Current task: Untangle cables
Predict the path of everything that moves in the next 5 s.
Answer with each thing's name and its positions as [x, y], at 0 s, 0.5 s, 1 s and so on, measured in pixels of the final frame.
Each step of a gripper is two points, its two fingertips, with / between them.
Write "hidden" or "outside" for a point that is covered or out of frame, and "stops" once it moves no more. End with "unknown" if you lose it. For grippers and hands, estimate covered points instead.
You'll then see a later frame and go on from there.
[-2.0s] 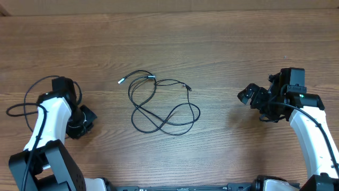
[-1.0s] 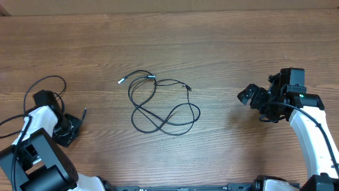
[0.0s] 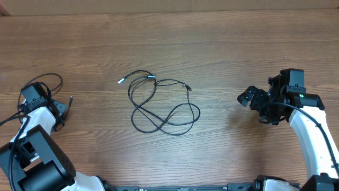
long black cable with silver plugs: [155, 103] [155, 103] [155, 103] [157, 104] [158, 106] [158, 106] [158, 105] [157, 102] [166, 74] [163, 45] [142, 41]
thin black cable: [166, 103] [166, 103] [166, 103] [166, 104] [167, 106] [167, 106] [167, 106] [167, 106] [168, 106] [174, 103] [177, 100]
robot's left gripper: [54, 116]/[54, 116] [65, 78]/[74, 70] [142, 79]/[158, 83] [169, 102]/[180, 112] [167, 104]/[176, 112] [171, 91]/[183, 101] [178, 109]/[187, 120] [172, 110]/[172, 110] [180, 70]/[180, 71] [152, 4]/[152, 4] outside

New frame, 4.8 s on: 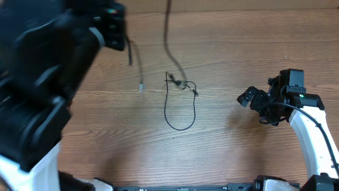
long black cable with silver plugs: [150, 34] [131, 48] [148, 53] [139, 58] [88, 67] [7, 81] [22, 78] [31, 77] [23, 85] [30, 79] [31, 85]
thin black cable: [181, 100] [172, 101] [173, 98] stops
robot's left gripper: outside [111, 14]/[111, 14] [126, 28]/[126, 28] [124, 32]/[124, 32] [66, 28]/[66, 28] outside outside outside outside outside outside

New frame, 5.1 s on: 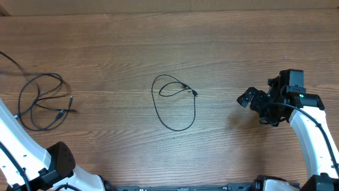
long black cable with silver plugs: [31, 87] [75, 72] stops
robot's left gripper: outside outside outside/[3, 37] [39, 34]/[66, 22] [99, 35]/[130, 34] [146, 54]/[170, 59] [166, 80]/[188, 88] [144, 104]/[169, 112] [150, 95]/[177, 99] [169, 83]/[189, 94] [165, 89]/[165, 89]

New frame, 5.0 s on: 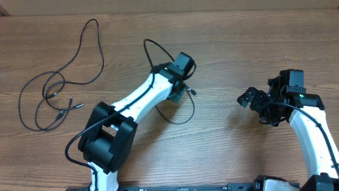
thin black cable: [173, 96] [165, 86] [165, 87] [166, 88] [166, 88] [166, 88] [162, 89] [90, 69] [58, 78] [72, 94] [73, 92]
robot's left gripper: [165, 89]/[165, 89] [149, 72]/[151, 72] [147, 82]/[152, 82] [142, 84]/[161, 83] [150, 73]/[170, 75] [149, 79]/[164, 81] [141, 84]/[142, 84] [63, 46]/[63, 46] [11, 68]/[11, 68] outside [18, 72]/[35, 58]

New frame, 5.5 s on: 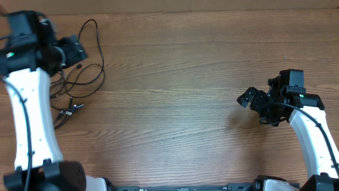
long black cable with silver plugs: [73, 71] [73, 71] [73, 71] [73, 71] [73, 71] [69, 70] [67, 70] [65, 69] stops
thin black cable: [74, 90] [74, 90] [74, 90] [74, 90] [74, 90] [66, 90] [63, 90] [60, 90] [57, 90] stops
robot's left gripper: [65, 64]/[87, 51] [105, 73]/[108, 71] [108, 79]/[108, 79] [102, 76]/[103, 76] [103, 78]/[104, 77] [92, 78]/[92, 78] [72, 88]/[72, 88] [70, 86]/[72, 85] [77, 62]/[89, 55] [114, 72]/[139, 68] [111, 95]/[137, 92]
robot's right gripper: [239, 101]/[260, 114] [239, 101]/[260, 114] [239, 102]/[260, 115] [239, 102]/[260, 115] [239, 103]/[260, 116] [239, 104]/[259, 117] [239, 103]/[259, 117] [239, 103]/[259, 117] [239, 102]/[260, 115] [230, 99]/[252, 106] [221, 97]/[244, 101]

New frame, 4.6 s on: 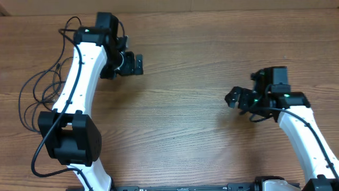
robot's left gripper: [117, 76]/[142, 73] [109, 98]/[136, 95] [108, 119]/[135, 117] [105, 125]/[133, 121] [79, 124]/[110, 115] [75, 125]/[107, 114] stops
robot's right gripper: [226, 99]/[249, 105] [221, 98]/[244, 102] [224, 104]/[248, 109] [229, 104]/[254, 107] [236, 110]/[263, 112] [237, 113]/[263, 115] [237, 115]/[263, 118] [240, 102]/[268, 103] [242, 103]/[269, 99] [238, 107]/[265, 101] [240, 106]/[267, 100]

